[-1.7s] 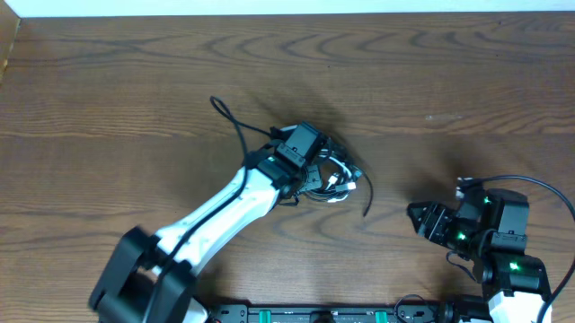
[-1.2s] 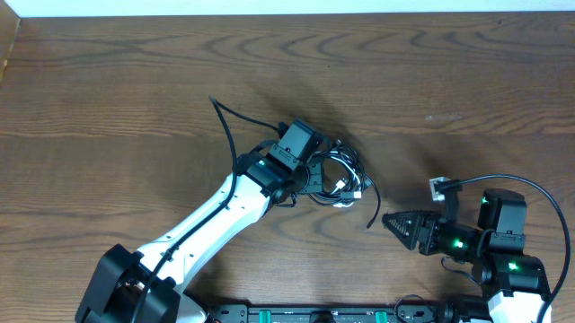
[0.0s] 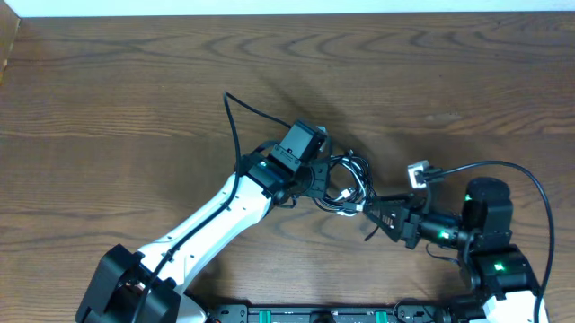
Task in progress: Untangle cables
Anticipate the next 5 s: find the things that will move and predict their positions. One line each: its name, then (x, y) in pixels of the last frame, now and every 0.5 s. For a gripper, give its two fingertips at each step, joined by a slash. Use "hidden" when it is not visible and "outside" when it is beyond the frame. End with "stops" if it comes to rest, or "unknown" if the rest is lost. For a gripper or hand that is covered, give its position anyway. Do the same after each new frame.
black cable: (346, 186) (348, 192) (349, 199) (350, 203) (350, 203) (349, 204) (344, 208) (341, 213) (339, 213) (353, 203) (386, 194)
white cable: (347, 187) (347, 194) (348, 200) (348, 205) (348, 205) (346, 209) (340, 211) (334, 215) (332, 214) (351, 201) (385, 189)
robot's left gripper: (322, 179)/(325, 179) (330, 189)/(332, 190) (330, 190)/(332, 191) (330, 190)/(332, 191) (330, 190)/(332, 191) (329, 191)/(331, 192) (329, 191)/(331, 192) (339, 189)/(341, 190) (348, 193)/(350, 194) (363, 194)/(365, 195) (335, 160)/(336, 160)
robot's right gripper: (363, 207)/(371, 201) (358, 196)/(368, 192) (359, 197)/(368, 193) (352, 204)/(364, 195) (337, 204)/(353, 196) (343, 195)/(363, 187) (342, 206)/(358, 201) (342, 209)/(354, 207) (349, 209)/(349, 209) (365, 204)/(365, 204) (413, 206)/(413, 206)

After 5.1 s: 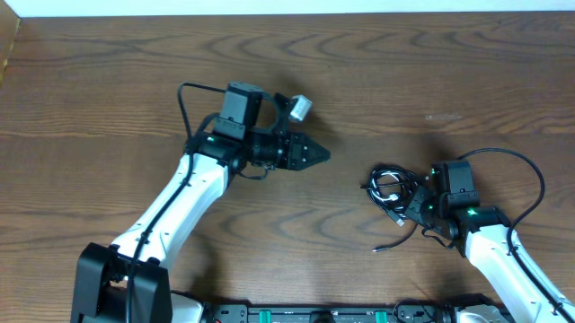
black cable: (392, 195) (391, 194) (391, 194) (392, 194) (392, 194) (393, 195) (392, 198) (392, 200) (393, 202) (391, 203) (381, 199)
white cable: (388, 188) (386, 188) (387, 189) (390, 191) (391, 191) (392, 192) (392, 195) (392, 198) (393, 200) (391, 200) (383, 198)
robot's left gripper: (329, 155)/(330, 155) (323, 160)/(337, 161) (335, 181)/(358, 175) (355, 183)/(367, 174) (361, 191)/(371, 183) (367, 196)/(374, 189) (367, 196)/(372, 192) (366, 197)/(368, 195) (365, 202)/(370, 199) (368, 199)/(369, 198) (370, 178)/(372, 178)
robot's right gripper: (413, 206)/(413, 206) (394, 197)/(394, 197) (399, 192)/(399, 192) (422, 190)/(422, 191) (421, 191)/(422, 192) (421, 193)/(422, 194) (420, 194)/(422, 195) (420, 195)/(422, 196) (420, 195)/(422, 196) (420, 199)/(421, 200) (405, 195)/(415, 199)

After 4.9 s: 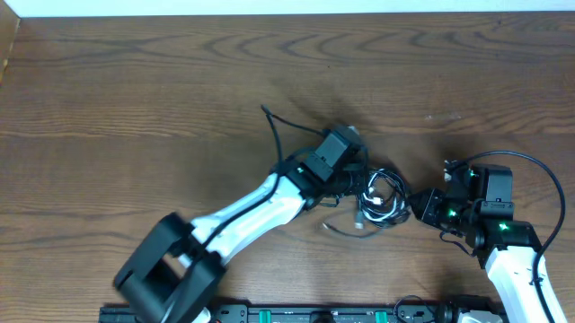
black cable: (379, 199) (386, 200) (394, 201) (399, 199) (403, 194) (403, 190) (385, 194) (373, 197) (376, 201) stops
white cable: (382, 198) (388, 198) (395, 197) (401, 196) (407, 194) (408, 193) (387, 195) (377, 199) (377, 203) stops
robot's left gripper: (369, 180)/(371, 180) (381, 184)/(382, 185) (403, 197)/(404, 198) (414, 207)/(414, 207) (387, 173)/(387, 174) (365, 151)/(366, 151) (351, 155)/(352, 155) (354, 171)/(355, 171) (358, 188)/(360, 188) stops
robot's right gripper: (409, 199)/(414, 201) (395, 193)/(408, 197) (401, 190)/(411, 193) (418, 191)/(425, 195) (431, 198)/(438, 203) (431, 206)/(438, 211) (405, 198)/(424, 207) (396, 200)/(415, 207) (400, 206)/(419, 214) (408, 209)/(429, 220) (409, 223)/(423, 232)

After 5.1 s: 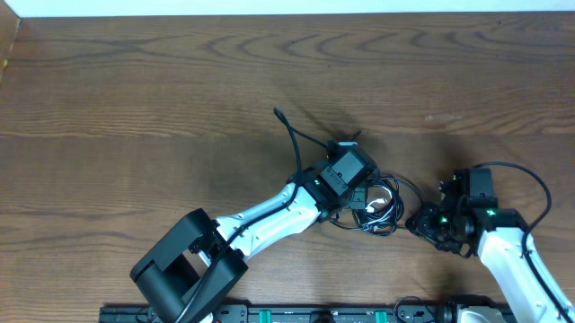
black cable: (378, 203) (378, 203) (376, 205) (369, 202) (366, 188) (362, 175) (361, 177) (363, 179) (360, 167) (357, 155) (355, 149)
white cable: (378, 205) (378, 205) (375, 209) (368, 208) (364, 194) (359, 179) (358, 182) (359, 185) (352, 162) (344, 139) (342, 127)
robot's left gripper: (357, 191)/(358, 191) (357, 191)/(358, 191) (345, 190)/(369, 193) (327, 183)/(366, 187) (334, 208)/(373, 203) (317, 221)/(350, 194) (340, 215)/(360, 179) (344, 209)/(353, 191) (337, 153)/(338, 151) (327, 123)/(328, 122) (337, 111)/(338, 111)
robot's right gripper: (408, 223)/(421, 231) (401, 221)/(406, 224) (401, 227)/(401, 227) (390, 225)/(390, 225) (375, 193)/(375, 193) (374, 193)/(374, 193) (374, 195)/(374, 195) (373, 199)/(373, 199) (384, 224)/(384, 224) (409, 232)/(409, 232) (429, 234)/(429, 234)

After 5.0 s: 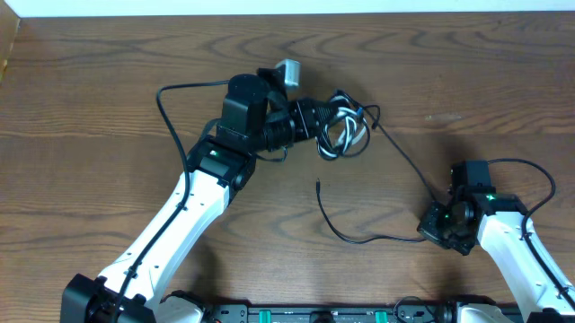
black cable: (355, 149) (351, 165) (350, 170) (352, 176) (353, 179) (350, 181) (349, 186) (351, 188) (348, 188) (363, 180) (371, 181)
white cable: (342, 127) (336, 145) (337, 151) (344, 159) (347, 162) (344, 165) (349, 170) (354, 170) (350, 170) (374, 155) (385, 157)
robot's left gripper: (337, 111)/(338, 111) (335, 134)/(337, 134) (337, 136)/(338, 136) (344, 145)/(345, 145) (345, 141)/(346, 141) (338, 144)/(345, 139) (310, 157)/(333, 143) (310, 169)/(328, 167) (304, 178)/(330, 180) (307, 185)/(309, 185) (269, 171)/(288, 169)
robot's right gripper: (429, 234)/(429, 234) (410, 214)/(441, 227) (385, 185)/(408, 191) (373, 159)/(391, 163) (357, 170)/(372, 173) (363, 168)/(363, 168) (364, 157)/(364, 157) (363, 156)/(363, 156) (359, 155)/(359, 155) (386, 146)/(386, 146) (411, 144)/(411, 144)

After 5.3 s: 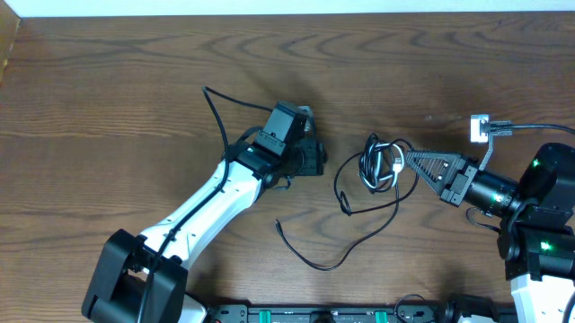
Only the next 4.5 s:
black cable: (371, 186) (382, 184) (383, 183) (379, 183) (375, 180) (371, 176) (363, 174) (361, 187) (367, 201) (371, 202)
white cable: (385, 165) (395, 164) (397, 166) (393, 165) (384, 155) (375, 145) (362, 139) (362, 165) (373, 187) (380, 194)
robot's left gripper: (309, 156)/(331, 157) (333, 155)/(358, 162) (354, 161)/(383, 172) (362, 160)/(391, 171) (363, 165)/(381, 169) (362, 158)/(365, 158) (336, 121)/(338, 122) (347, 156)/(349, 158) (356, 184)/(357, 186) (370, 194)/(371, 196)
robot's right gripper: (407, 154)/(407, 154) (416, 154)/(416, 154) (415, 154)/(415, 154) (409, 157)/(409, 157) (408, 158)/(408, 158) (408, 158)/(408, 158) (414, 172)/(420, 174) (392, 182)/(417, 167) (391, 179)/(406, 166) (390, 181)/(398, 171)

